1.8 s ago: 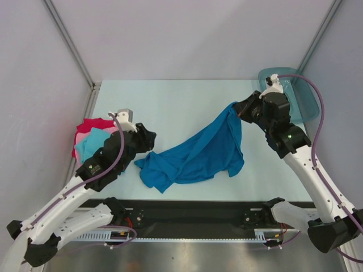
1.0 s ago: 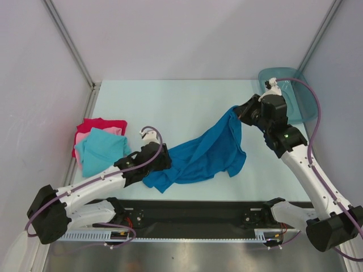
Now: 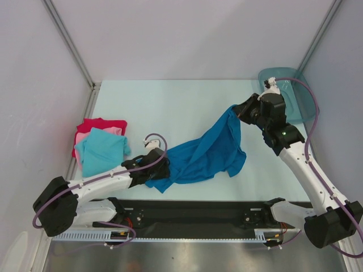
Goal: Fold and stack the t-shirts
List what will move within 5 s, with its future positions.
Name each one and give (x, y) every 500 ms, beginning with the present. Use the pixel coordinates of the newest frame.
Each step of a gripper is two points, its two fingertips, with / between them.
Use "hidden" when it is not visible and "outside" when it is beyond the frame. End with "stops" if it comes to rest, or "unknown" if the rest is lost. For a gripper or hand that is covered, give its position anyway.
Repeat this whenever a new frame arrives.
blue t-shirt: (201, 156) (201, 156) (201, 156) (201, 156) (201, 156) (202, 156) (202, 157) (198, 155) (190, 149) (183, 144) (183, 155)
robot's left gripper: (159, 173)/(169, 172) (164, 167)/(173, 165) (165, 167)/(173, 166) (170, 174)/(179, 174) (169, 175)/(178, 174) (171, 175)/(179, 175) (178, 169)/(178, 169) (163, 134)/(163, 134) (134, 116)/(134, 116) (99, 123)/(99, 123) (83, 131)/(83, 131)
robot's right gripper: (234, 108)/(234, 108) (234, 108)/(234, 108) (234, 109)/(234, 109) (234, 109)/(234, 109) (235, 108)/(235, 108) (237, 108)/(237, 108) (237, 109)/(237, 109) (239, 111)/(239, 111) (252, 99)/(252, 99) (276, 109)/(276, 109) (295, 122)/(295, 122)

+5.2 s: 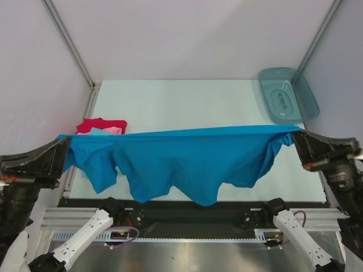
blue t-shirt: (184, 159) (196, 161) (194, 148) (193, 144) (196, 136) stops
robot's left gripper: (70, 132)/(70, 132) (138, 108)/(138, 108) (145, 95)/(145, 95) (155, 85)/(155, 85) (147, 86)/(164, 83) (144, 79)/(161, 75) (148, 109)/(166, 104) (148, 147)/(166, 143) (144, 167)/(162, 163) (141, 175)/(158, 170) (141, 175)/(157, 170)
robot's right gripper: (291, 124)/(291, 124) (257, 111)/(257, 111) (246, 102)/(246, 102) (239, 93)/(239, 93) (235, 83)/(244, 92) (233, 60)/(244, 70) (232, 98)/(247, 107) (238, 139)/(254, 148) (240, 154)/(255, 164) (248, 155)/(260, 169) (248, 153)/(257, 167)

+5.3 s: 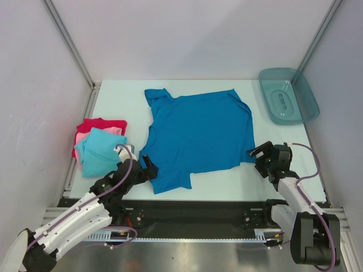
robot's left gripper: (140, 173)/(157, 168) (141, 176)/(157, 171) (146, 175)/(162, 170) (146, 175)/(161, 170) (148, 171)/(157, 168) (146, 171)/(156, 168) (146, 172)/(156, 169) (147, 173)/(156, 170) (146, 177)/(160, 174) (159, 132)/(177, 128) (158, 116)/(173, 110)
robot's right gripper: (248, 152)/(256, 165) (247, 148)/(254, 161) (248, 148)/(254, 159) (251, 158)/(251, 158) (258, 156)/(258, 156) (268, 157)/(268, 157) (273, 160)/(273, 160) (271, 160)/(271, 162) (259, 154)/(263, 162) (259, 139)/(265, 148) (254, 143)/(262, 152)

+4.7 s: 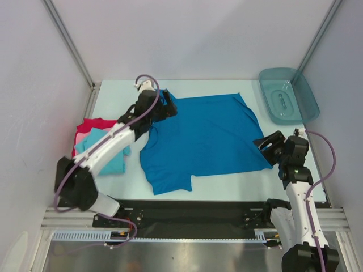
robot's left gripper: (158, 114)/(175, 108) (149, 121)/(163, 114) (143, 111)/(156, 103) (146, 115)/(158, 107) (147, 108)/(158, 101) (148, 109)/(158, 100) (153, 110)/(162, 103) (153, 113)/(153, 112) (136, 112)/(149, 108) (135, 120)/(147, 115) (135, 116)/(147, 111)
robot's right gripper: (254, 141)/(261, 150) (252, 146)/(260, 155) (250, 152)/(259, 160) (249, 153)/(257, 161) (246, 154)/(254, 162) (243, 154)/(250, 161) (242, 155)/(249, 162) (241, 155)/(247, 162) stops

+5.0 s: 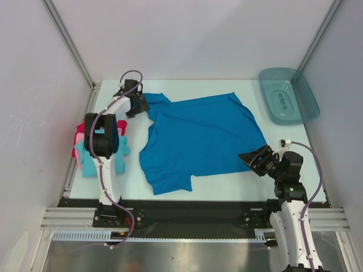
robot's left gripper: (135, 116)/(147, 111) (142, 109)/(153, 103) (150, 104)/(161, 100) (156, 93)/(168, 91) (143, 100)/(155, 97) (149, 103)/(161, 100) (159, 103)/(162, 103) (158, 101)/(161, 101) (160, 92)/(166, 92) (154, 95)/(166, 95) (153, 102)/(164, 102)

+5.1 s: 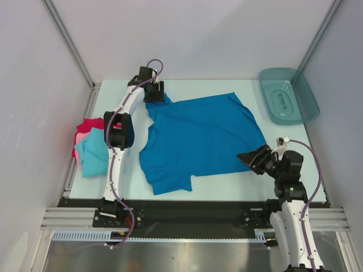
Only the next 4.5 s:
blue t-shirt: (200, 141) (200, 141) (200, 141) (200, 141) (200, 140) (200, 140) (195, 134) stops
robot's left gripper: (154, 102)/(165, 101) (156, 99)/(166, 98) (156, 97)/(166, 96) (160, 99)/(164, 98) (163, 97)/(163, 97) (170, 86)/(170, 86) (156, 77)/(156, 77) (150, 79)/(165, 77) (142, 98)/(156, 96) (140, 112)/(146, 107)

